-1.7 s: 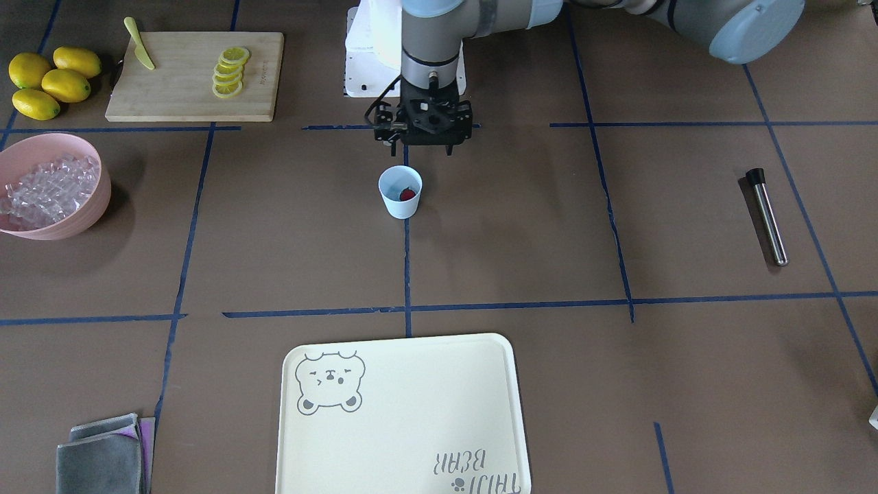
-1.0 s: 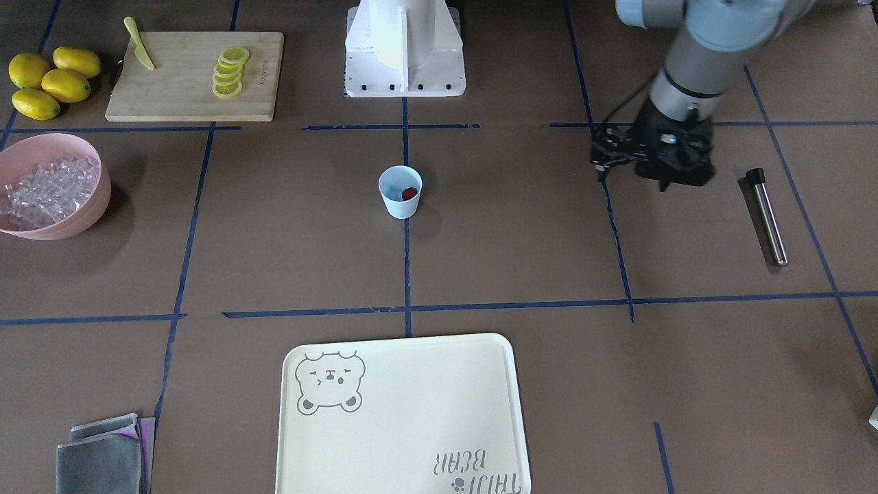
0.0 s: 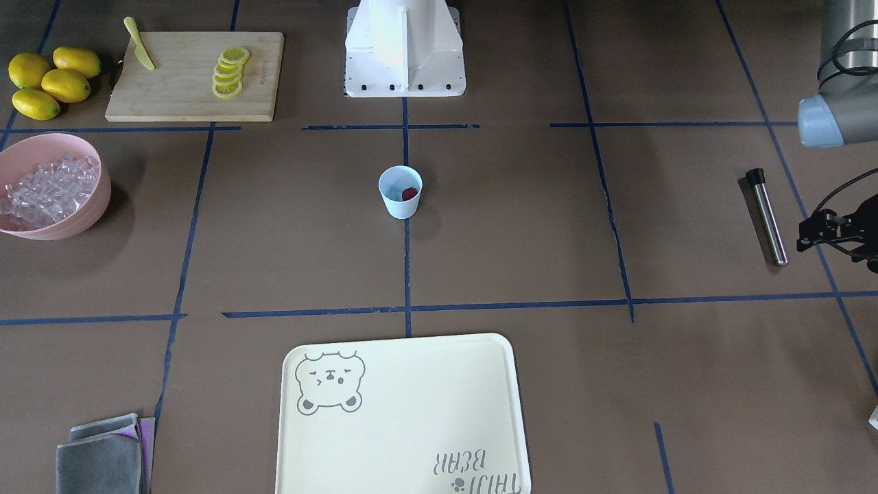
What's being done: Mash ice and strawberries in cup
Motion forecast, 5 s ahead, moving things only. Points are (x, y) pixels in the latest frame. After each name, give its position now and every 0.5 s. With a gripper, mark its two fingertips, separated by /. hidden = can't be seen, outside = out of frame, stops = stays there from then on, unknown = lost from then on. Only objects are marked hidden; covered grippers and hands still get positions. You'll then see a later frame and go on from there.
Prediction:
steel muddler with black tip: (767, 217) (767, 217) (767, 217) (767, 217) (766, 217) (767, 217) (718, 211) (671, 202) (620, 186) (538, 164) (457, 141)
robot's left gripper: (849, 258)/(798, 247) (847, 271)/(803, 266) (821, 259)/(779, 253) (796, 252)/(757, 245) (784, 250)/(755, 245) (768, 250)/(754, 247) (726, 244)/(713, 236) (661, 220)/(649, 206) (562, 189)/(554, 172) (464, 158)/(459, 143) (415, 129)/(409, 116)

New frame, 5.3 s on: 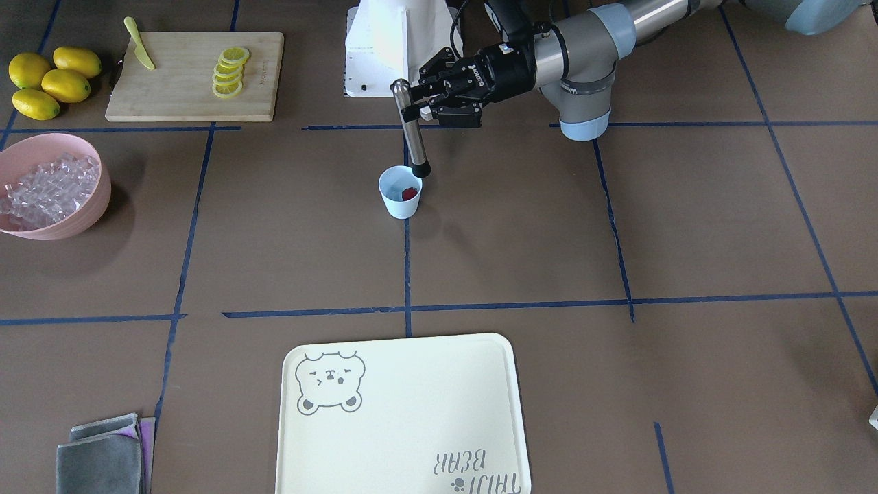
steel muddler with black tip: (412, 129) (393, 133) (389, 139) (386, 147) (381, 148) (372, 140) (370, 112) (374, 87) (463, 97) (552, 108) (641, 118)
robot's left gripper: (399, 115)/(393, 102) (381, 120)/(375, 107) (376, 127)/(370, 114) (371, 139)/(365, 126) (368, 139)/(362, 127) (357, 126)/(352, 114) (354, 110)/(346, 95) (367, 81)/(354, 64) (421, 82)/(404, 70) (518, 121)/(500, 115) (659, 151)/(639, 152)

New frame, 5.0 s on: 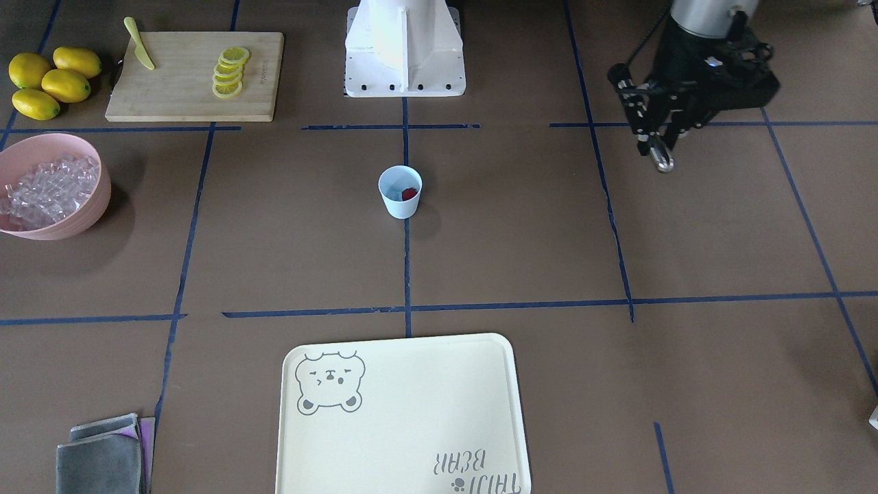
steel muddler with black tip: (641, 118) (721, 155) (750, 179) (773, 201) (796, 223) (789, 232) stops
robot's left gripper: (659, 151)/(639, 152) (749, 194)/(730, 196) (796, 240)/(779, 240) (810, 261)/(795, 261) (813, 259)/(799, 259) (813, 258)/(797, 259) (814, 253)/(775, 253) (844, 252)/(797, 244) outside outside outside

